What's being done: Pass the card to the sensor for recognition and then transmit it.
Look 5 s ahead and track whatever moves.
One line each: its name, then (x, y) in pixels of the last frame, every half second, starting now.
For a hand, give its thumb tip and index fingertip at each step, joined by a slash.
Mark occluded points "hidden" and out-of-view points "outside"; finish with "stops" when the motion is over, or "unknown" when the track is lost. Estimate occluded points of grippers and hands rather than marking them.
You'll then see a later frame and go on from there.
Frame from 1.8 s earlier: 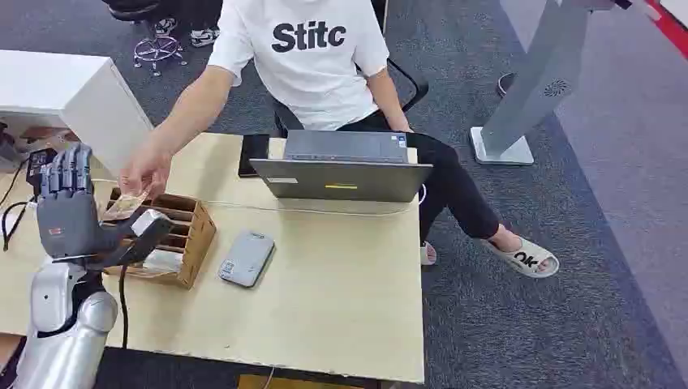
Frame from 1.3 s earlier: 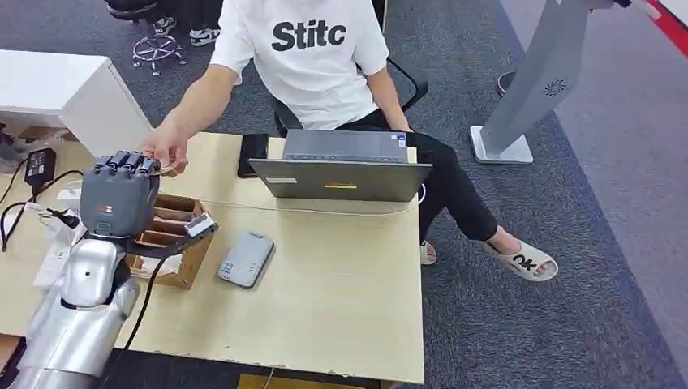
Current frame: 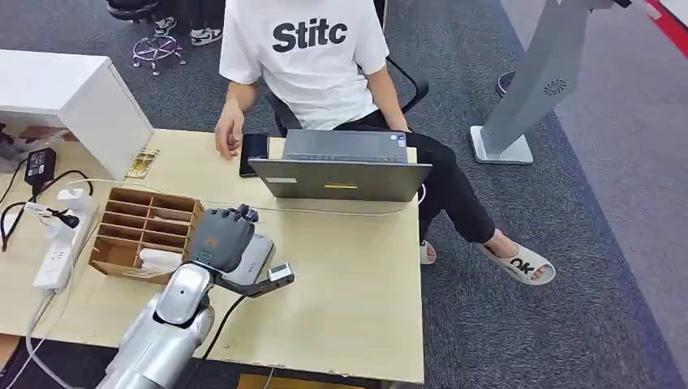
yellow printed card: hidden hidden hidden hidden (179, 161) (171, 152) hidden hidden hidden (143, 163) (144, 162)
grey five-fingered robot hand: (255, 219)/(246, 211) (257, 232)/(250, 224) (257, 242)/(251, 234) (245, 239)/(239, 230) (204, 188)/(199, 179) (177, 158)/(171, 146) (183, 168)/(171, 126) (193, 208)/(184, 140) (191, 240)/(194, 171) (186, 263)/(204, 198) (163, 305)/(184, 238)
human hand: (235, 146)/(228, 158) (236, 146)/(228, 157) (237, 146)/(228, 156) (237, 145)/(229, 155) (198, 138)/(178, 152) (171, 138)/(157, 150) (169, 141)/(155, 147) (168, 147)/(150, 154) (164, 150)/(146, 167) (163, 149)/(143, 178) (163, 148)/(143, 171)

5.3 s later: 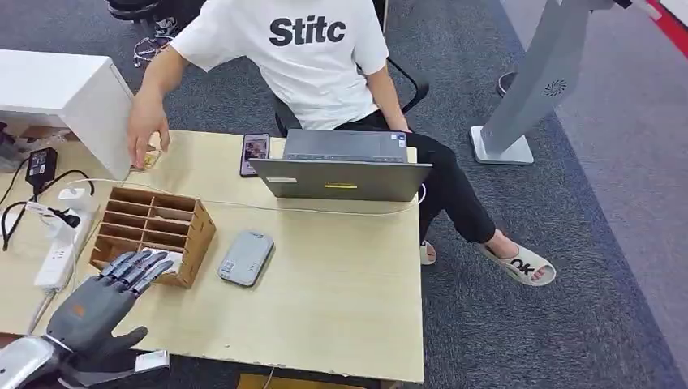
pale printed card: hidden hidden hidden (144, 281) (143, 284) (146, 283) (150, 281) (127, 251) (85, 193) (108, 178) (130, 162)
wooden slotted organizer: (153, 237) (153, 237) (151, 241) (149, 244) (147, 247) stops
grey five-fingered robot hand: (145, 330)/(172, 262) (141, 335)/(166, 268) (137, 317)/(149, 251) (138, 306)/(140, 242) (143, 302)/(144, 250) (149, 288)/(154, 272) (149, 283)/(155, 273) (124, 255)/(128, 245) (73, 200)/(70, 187) (76, 194)/(47, 163) (79, 188)/(25, 139)
human hand: (165, 149)/(141, 168) (169, 191)/(155, 199) (164, 195)/(152, 203) (161, 198)/(150, 207) (159, 201)/(149, 210) (158, 202)/(149, 210) (158, 202)/(148, 212) (138, 199)/(123, 204) (99, 190)/(80, 185) (119, 168)/(104, 169) (139, 146)/(128, 153)

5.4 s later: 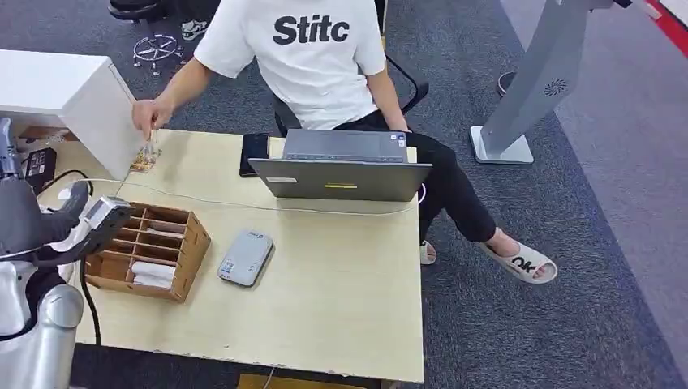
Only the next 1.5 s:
pale printed card: (148, 150) (141, 162) stops
grey five-fingered robot hand: (82, 184)/(6, 120) (88, 231)/(0, 230) outside outside
human hand: (155, 128)/(147, 140) (153, 149)/(139, 154) (154, 159)/(140, 162) (153, 163)/(141, 173)

